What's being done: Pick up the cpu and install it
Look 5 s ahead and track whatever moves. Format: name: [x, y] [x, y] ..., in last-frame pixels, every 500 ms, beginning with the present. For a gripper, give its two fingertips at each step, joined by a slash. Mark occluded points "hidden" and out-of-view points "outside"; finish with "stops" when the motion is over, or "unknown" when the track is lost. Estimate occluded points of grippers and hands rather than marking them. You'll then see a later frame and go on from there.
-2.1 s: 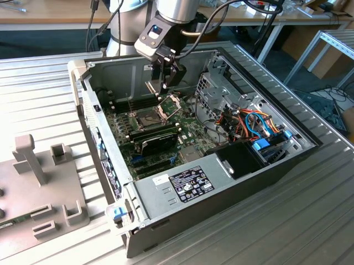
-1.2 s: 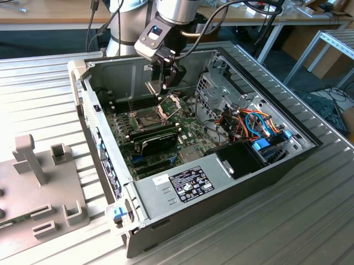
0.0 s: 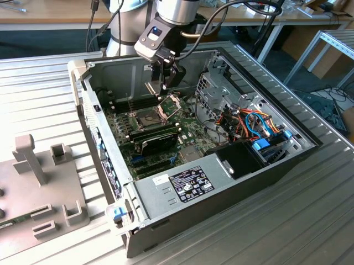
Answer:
square silver CPU: [157, 87] [157, 87] [157, 87] [157, 87] [156, 88] [156, 89] [156, 90] [155, 91] [155, 95] [153, 98] [152, 102]
gripper: [162, 94]/[154, 82] [162, 94]/[154, 82] [162, 94]/[154, 83] [162, 95]/[154, 83] [162, 95]/[154, 83] [162, 95]/[154, 84] [162, 95]/[154, 84] [161, 98]/[153, 87] [160, 102]/[153, 90] [159, 105]/[152, 94] [158, 109]/[151, 97]

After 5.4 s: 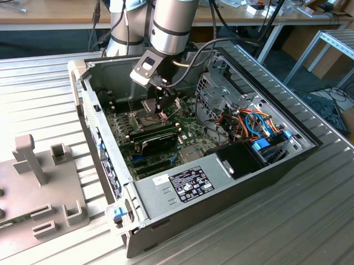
square silver CPU: [152, 105] [151, 107] [150, 108] [149, 109] [149, 111] [149, 112] [149, 113] stops
gripper: [157, 111]/[150, 100] [155, 114]/[149, 103] [155, 115]/[148, 103] [154, 116]/[147, 104] [154, 116]/[147, 105] [153, 118]/[146, 107] [153, 120]/[146, 109] [153, 121]/[146, 110] stops

